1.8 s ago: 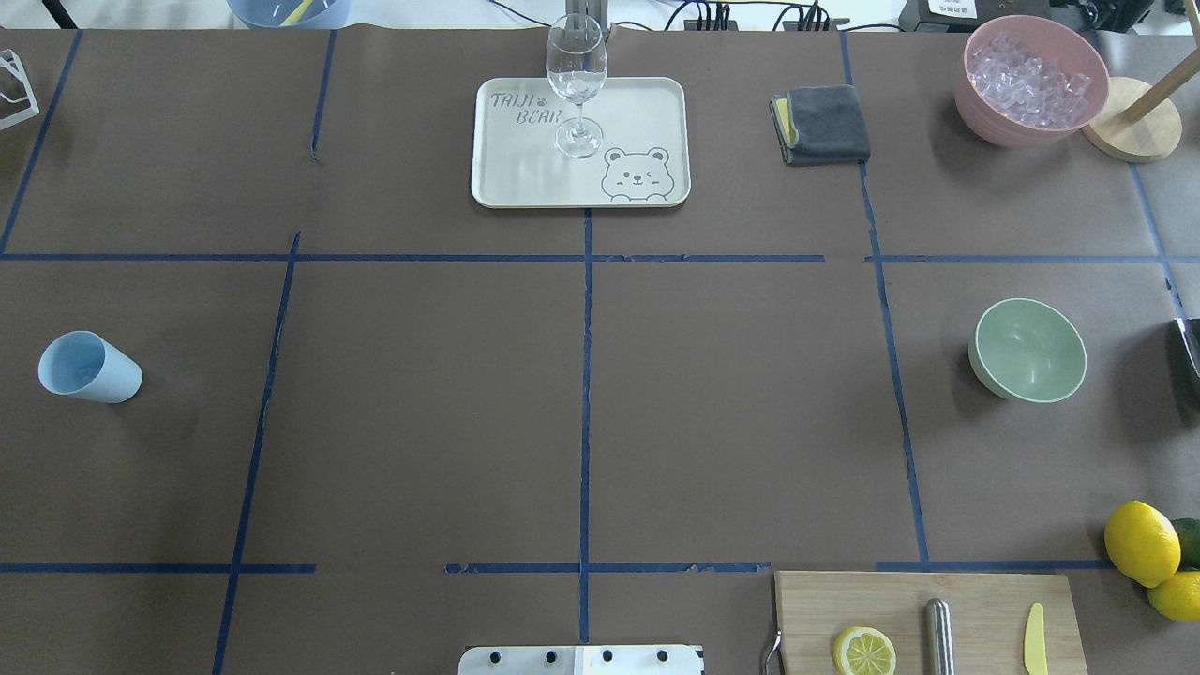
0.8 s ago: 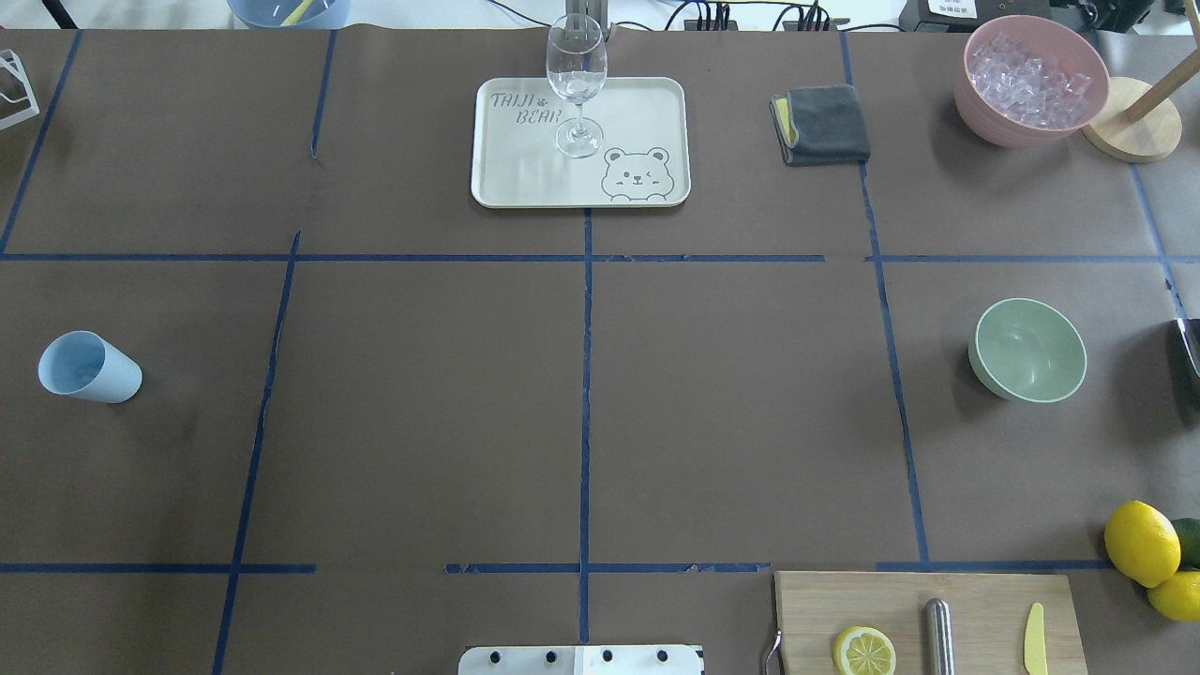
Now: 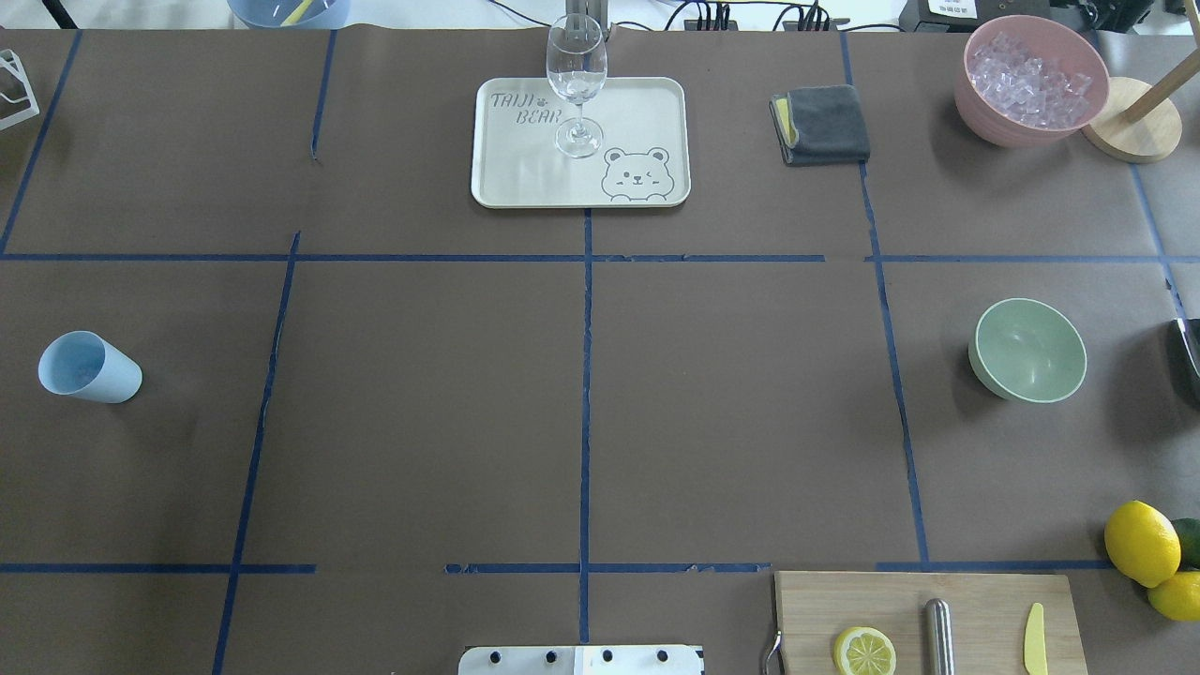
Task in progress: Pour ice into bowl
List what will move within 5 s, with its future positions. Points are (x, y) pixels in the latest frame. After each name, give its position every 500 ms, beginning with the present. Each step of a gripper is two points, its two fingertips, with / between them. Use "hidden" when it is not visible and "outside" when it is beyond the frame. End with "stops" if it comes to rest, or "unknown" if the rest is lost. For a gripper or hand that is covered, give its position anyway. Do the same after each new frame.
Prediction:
green bowl: (1027, 351) (1027, 351) (1027, 351) (1027, 351) (1025, 354) (1019, 361) (926, 349) (812, 332) (695, 317) (563, 321) (511, 340)
robot's right gripper: outside outside (1113, 299)/(1169, 280) (1039, 343)/(1092, 339) (1059, 372)/(1094, 371) (1063, 365)/(1066, 365) (1002, 330)/(1005, 330) (882, 310)/(885, 310) (745, 318)/(749, 317) (608, 324)/(612, 324) (556, 351)/(560, 351)

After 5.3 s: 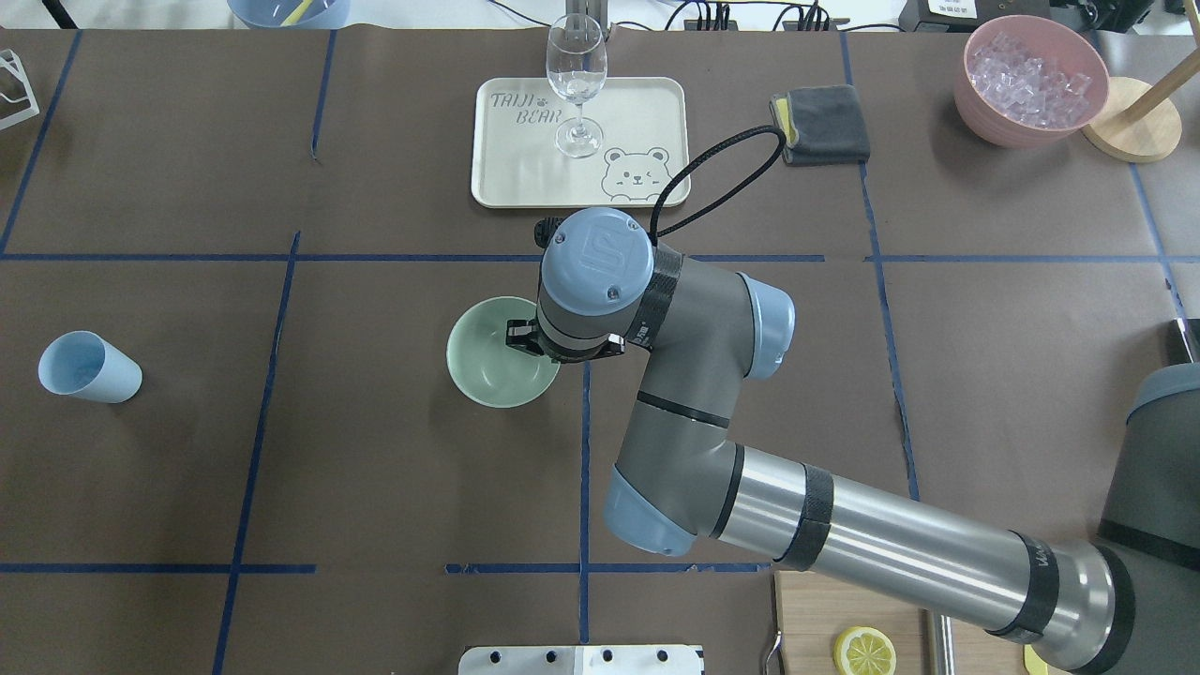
robot's left gripper: outside outside outside outside outside outside outside outside outside/(17, 224) outside/(59, 263) (4, 294)/(80, 301)
robot's right gripper: (555, 357)/(559, 358) (552, 356)/(574, 357) (557, 289)/(626, 296) (686, 202)/(758, 202) (880, 164)/(951, 153) (1074, 188)/(1142, 170) (1133, 204)/(1198, 185) (1144, 213)/outside (1151, 221)/outside (1158, 230)/outside (1162, 232)/outside

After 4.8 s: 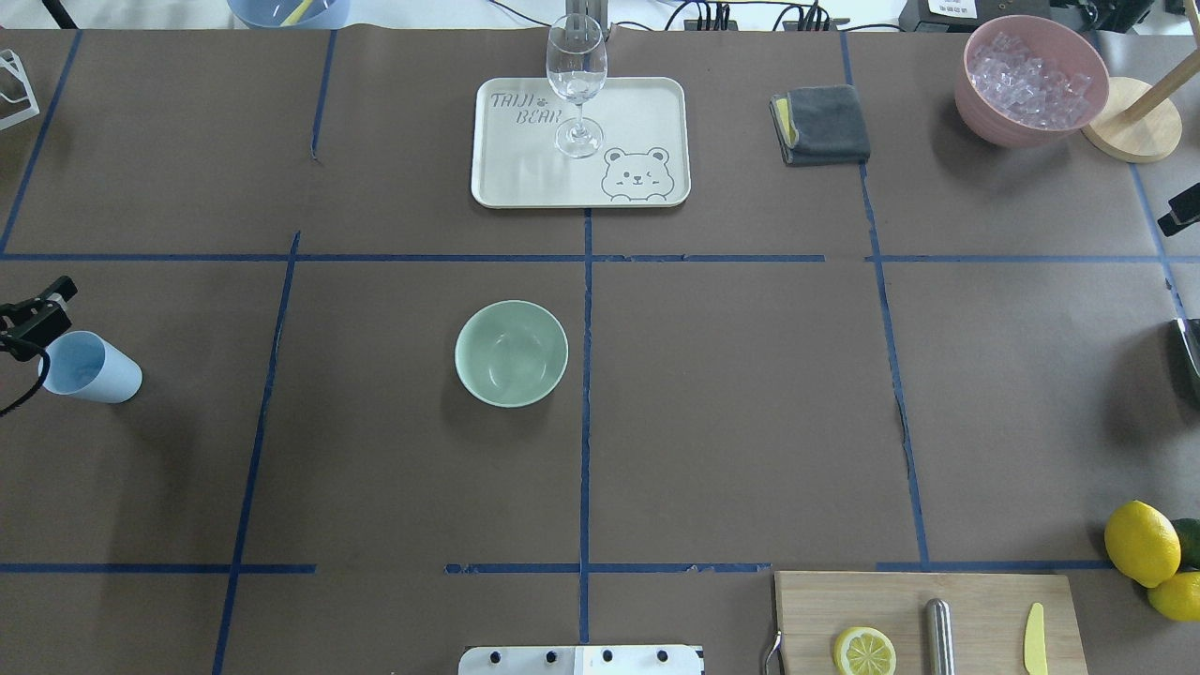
light blue cup: (88, 367) (88, 367) (88, 367) (88, 367) (88, 367) (88, 367) (88, 367) (90, 367) (95, 365) (122, 357) (184, 343)
robot's left gripper: outside/(71, 284) (13, 314)/(88, 320) (19, 332)/(94, 337) (30, 347)/(104, 352) (36, 359)/(109, 364) (55, 366)/(126, 371) (74, 368)/(144, 373) (76, 370)/(146, 375) (95, 366)/(146, 369) (116, 355)/(166, 366) (182, 331)/(231, 353)
robot's right gripper: (1161, 231)/outside (1164, 231)/outside (1165, 231)/outside (1166, 232)/outside (1166, 233)/outside (1168, 235)/outside (1167, 235)/outside (1167, 234)/outside (1167, 233)/outside (1170, 234)/outside (1191, 243)/outside

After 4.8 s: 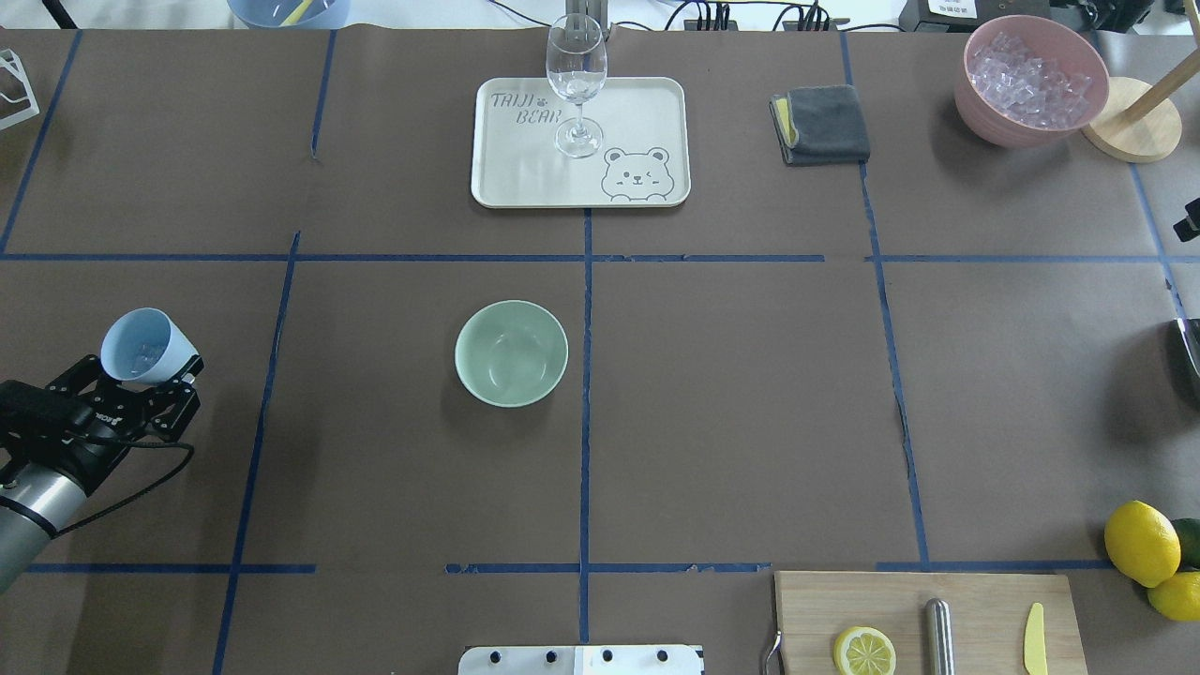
light blue cup: (148, 351) (233, 333) (319, 316) (377, 306) (411, 302) (445, 299) (437, 280) (433, 283) (429, 289) (426, 289) (430, 280)
small batch of ice cubes: hidden hidden (356, 309) hidden hidden hidden hidden hidden (514, 366) stops
robot's left gripper: (152, 343)/(201, 360) (242, 312)/(290, 339) (329, 295)/(376, 323) (377, 267)/(418, 302) (413, 261)/(440, 300) (434, 258)/(442, 296) (428, 242)/(424, 277) (425, 245)/(415, 277) (422, 251)/(410, 281) stops
robot's right gripper: (1177, 237)/outside outside outside outside outside outside outside outside outside stops

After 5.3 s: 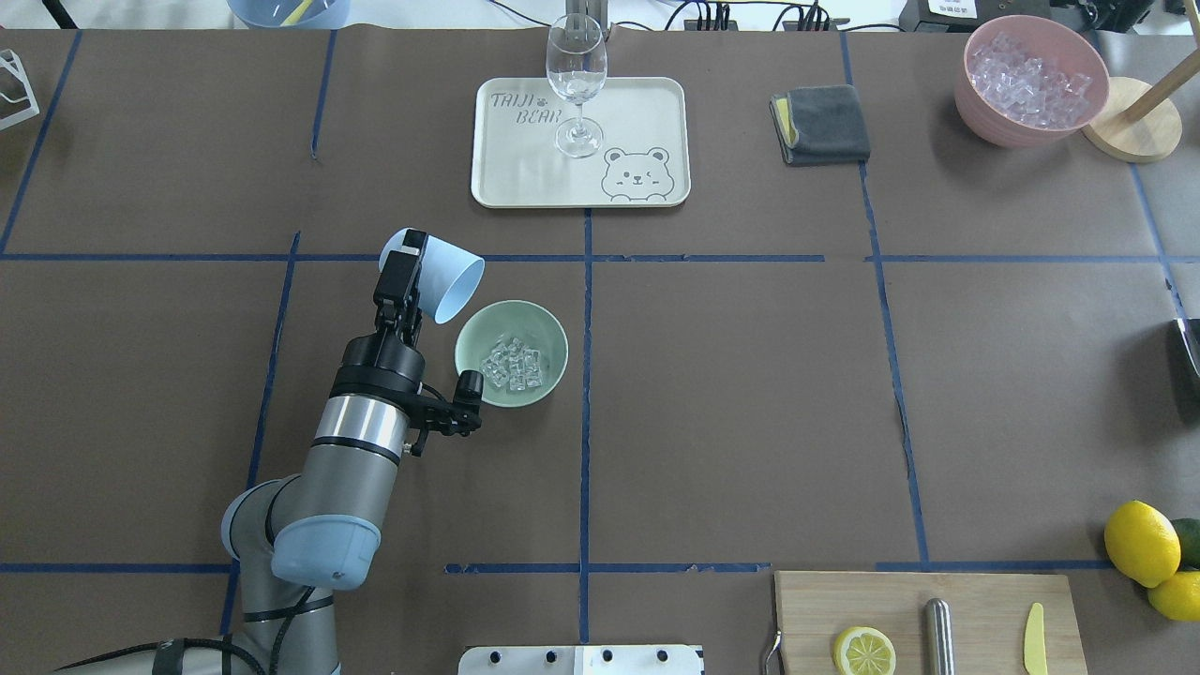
light blue cup: (433, 274) (402, 250) (303, 244) (170, 272) (73, 275) (34, 276) (56, 301) (85, 327) (99, 340) (101, 345) (102, 351)
robot's left gripper: (419, 233)/(420, 267) (404, 212)/(421, 255) (289, 213)/(322, 259) (174, 267)/(218, 299) (74, 277)/(122, 290) (37, 283)/(88, 287) (61, 307)/(111, 311) (89, 330)/(138, 335) (103, 342)/(151, 348) (107, 347)/(155, 353) (105, 351)/(153, 358)

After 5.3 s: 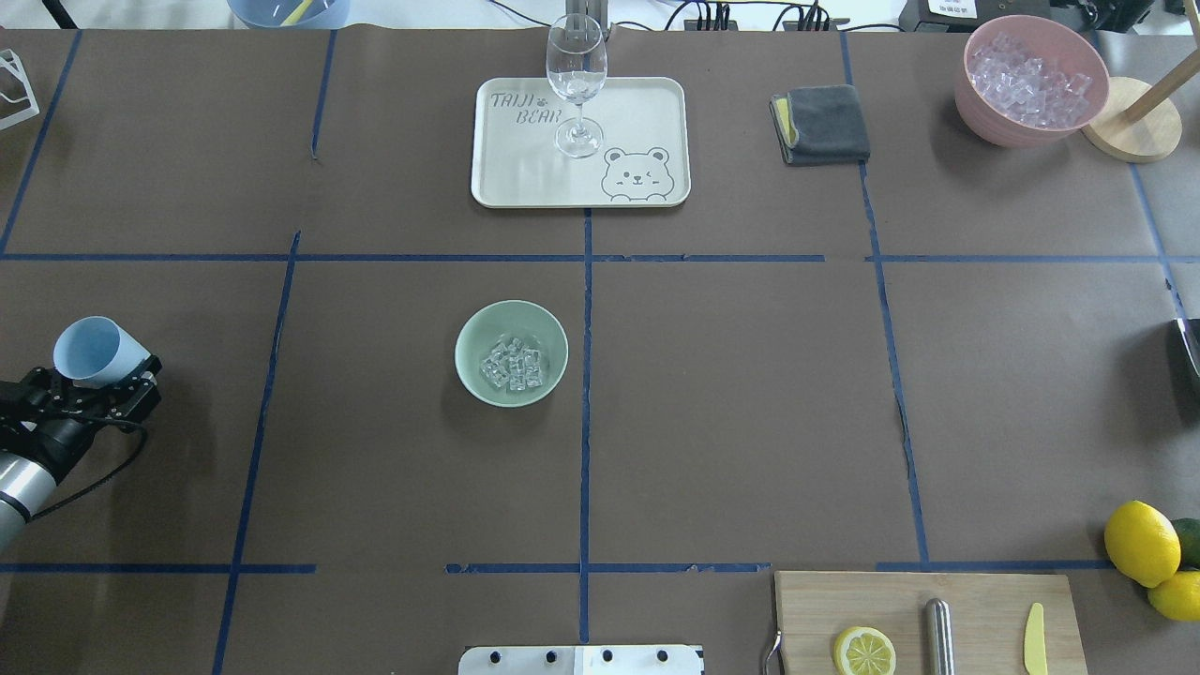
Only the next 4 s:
robot's left gripper: (99, 352)/(155, 360) (92, 347)/(159, 357) (78, 329)/(148, 343) (43, 286)/(116, 306) outside/(44, 243) outside outside outside outside
robot's right gripper: outside outside outside outside outside outside outside (1100, 241)/(1170, 237) (845, 286)/(918, 277)

